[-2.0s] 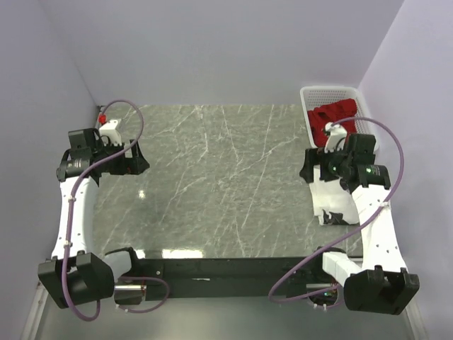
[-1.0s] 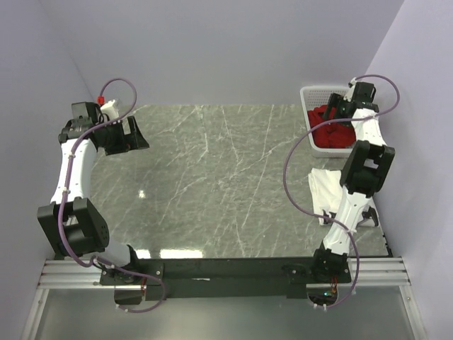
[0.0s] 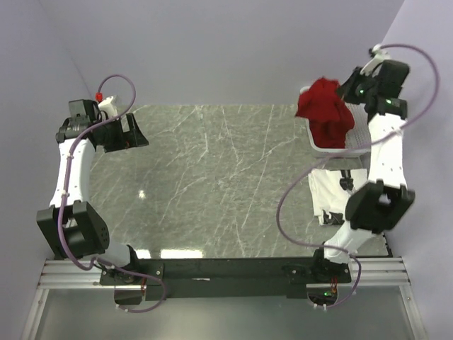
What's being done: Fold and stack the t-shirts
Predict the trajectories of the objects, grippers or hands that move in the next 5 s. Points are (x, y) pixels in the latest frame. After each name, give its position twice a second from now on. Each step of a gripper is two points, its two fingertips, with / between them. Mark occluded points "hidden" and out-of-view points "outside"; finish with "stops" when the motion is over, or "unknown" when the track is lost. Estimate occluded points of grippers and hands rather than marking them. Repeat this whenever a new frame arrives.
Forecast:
red t-shirt: (326, 113) (281, 149) (236, 186) (222, 206) (223, 205) (224, 205) (222, 199) (218, 146) (221, 118) (216, 152) (216, 152)
robot's left gripper: (128, 146)/(148, 142) (129, 137)/(148, 133) (126, 135)/(146, 132) (154, 168)/(170, 173) (194, 179)/(204, 183) (198, 174)/(210, 180) (191, 171)/(191, 171) (159, 109)/(159, 109) (125, 89)/(125, 89) (125, 168)/(142, 181) (148, 159)/(162, 166)
robot's right gripper: (336, 91)/(336, 91) (314, 37)/(314, 37) (279, 68)/(295, 60) (273, 164)/(287, 157) (271, 182)/(283, 178) (259, 168)/(270, 166) (253, 168)/(255, 168) (252, 122)/(252, 122) (270, 99)/(272, 97) (270, 186)/(281, 171) (263, 156)/(273, 149)

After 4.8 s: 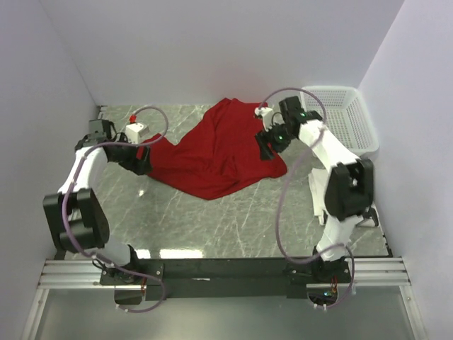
red t-shirt: (216, 152) (216, 152) (214, 154) (206, 166) (212, 171) (210, 171) (194, 171) stops
robot's left gripper: (138, 160)/(152, 169) (148, 156)/(163, 160) (139, 158)/(150, 160) (124, 132)/(137, 133) (179, 169)/(188, 175) (169, 185)/(174, 187) (140, 155)/(149, 158) (157, 155)/(159, 173) (157, 162)/(159, 180) (173, 194)/(162, 212) (185, 216)/(169, 228)
robot's right gripper: (261, 159)/(271, 151) (273, 157)/(284, 152) (275, 180)/(275, 180) (221, 217)/(222, 214) (264, 152)/(269, 149) (273, 173)/(279, 169) (255, 205)/(260, 200) (266, 198)/(271, 189) (262, 203)/(265, 193) (266, 196)/(266, 196) (266, 195)/(266, 195)

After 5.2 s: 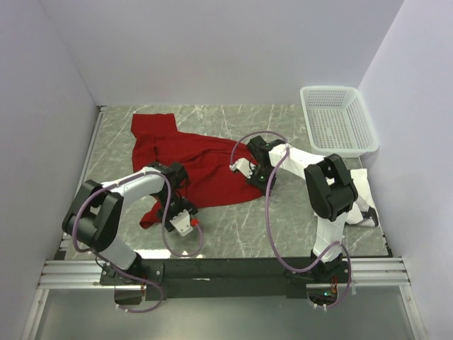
red t-shirt: (192, 169) (192, 169) (192, 169) (192, 170) (192, 157) (190, 134) (188, 111) (192, 114) (200, 141) (208, 168) (211, 179)
robot's left gripper: (186, 216)/(172, 226) (185, 218)/(176, 225) (187, 209)/(174, 218) (184, 214)/(176, 221) (190, 196)/(190, 196) (119, 96)/(119, 96) (56, 51)/(56, 51) outside (78, 101)/(78, 101) (127, 128)/(127, 128) (132, 122)/(132, 122)
robot's right gripper: (266, 195)/(266, 195) (267, 195)/(267, 195) (267, 195)/(267, 195) (269, 195)/(269, 195) (276, 193)/(276, 193) (301, 134)/(301, 134) (324, 80)/(324, 80) (413, 68)/(413, 68) (307, 90)/(307, 90) (280, 115)/(280, 115) (278, 112)/(278, 112)

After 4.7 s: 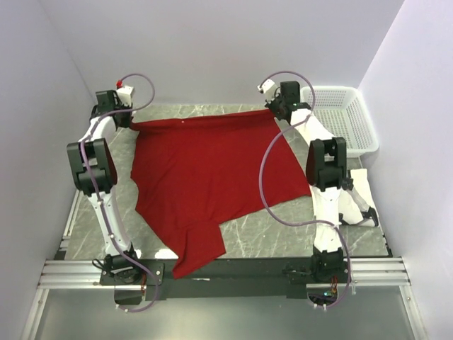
red t-shirt: (210, 177) (211, 180) (214, 185) (219, 189) (219, 190) (217, 190) (212, 190) (206, 191) (202, 191) stops
robot's left gripper: (130, 121)/(130, 121) (132, 129)/(132, 129) (140, 154)/(140, 154) (147, 185)/(147, 185) (146, 187)/(151, 188) (142, 188)/(148, 188) (138, 185)/(139, 185) (117, 153)/(124, 152) (129, 147)/(136, 147) (131, 155)/(136, 155) (128, 154)/(135, 154)
robot's right gripper: (277, 111)/(277, 111) (278, 114)/(278, 114) (280, 120)/(280, 120) (284, 132)/(284, 132) (285, 136)/(286, 134) (286, 146)/(288, 142) (285, 175)/(286, 173) (271, 171)/(273, 169) (278, 141)/(280, 139) stops

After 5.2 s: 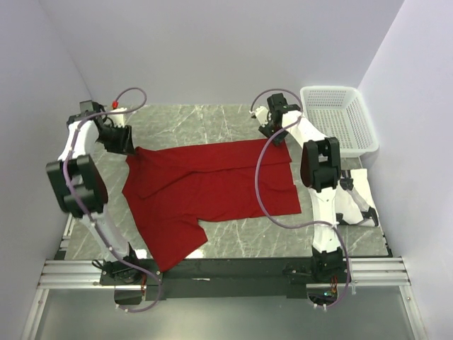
robot's left gripper: (128, 154)/(136, 155) (135, 183)/(143, 184) (142, 191)/(144, 191) (148, 186)/(148, 186) (156, 192)/(156, 192) (156, 199)/(161, 201) (165, 167)/(172, 169) (171, 170)/(175, 171) (191, 187)/(195, 190) (160, 163)/(165, 164) (142, 168)/(147, 167)
robot's right gripper: (274, 145)/(277, 142) (263, 138)/(267, 134) (265, 145)/(268, 141) (265, 145)/(269, 142) (266, 145)/(269, 142) (266, 146)/(269, 143) (266, 151)/(269, 148) (268, 154)/(271, 150) (269, 153)/(272, 150) (268, 148)/(270, 145) (271, 155)/(272, 153)

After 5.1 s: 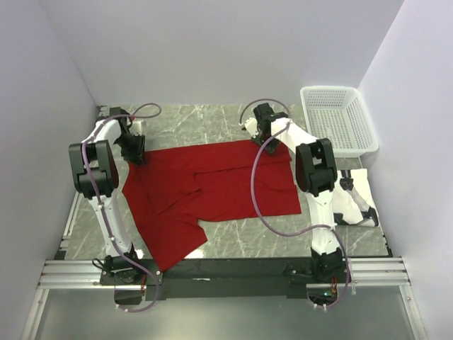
red t-shirt: (202, 191) (197, 176) (195, 175) (195, 175) (195, 175) (195, 175) (195, 174) (196, 173) (201, 170) (205, 167) (205, 167)
robot's left gripper: (140, 165)/(145, 165) (139, 144)/(146, 144) (124, 127)/(139, 136) (130, 204)/(137, 216) (132, 216)/(137, 229) (139, 221)/(141, 238) (142, 222)/(141, 237) (144, 226)/(144, 226) (137, 215)/(137, 215) (138, 172)/(138, 172) (140, 180)/(140, 180)
robot's right gripper: (271, 153)/(272, 152) (272, 133)/(273, 132) (269, 134)/(282, 118) (275, 210)/(280, 197) (279, 213)/(282, 205) (280, 208)/(280, 208) (282, 204)/(282, 204) (284, 202)/(284, 202) (292, 200)/(292, 200) (293, 175)/(293, 175) (280, 204)/(283, 196)

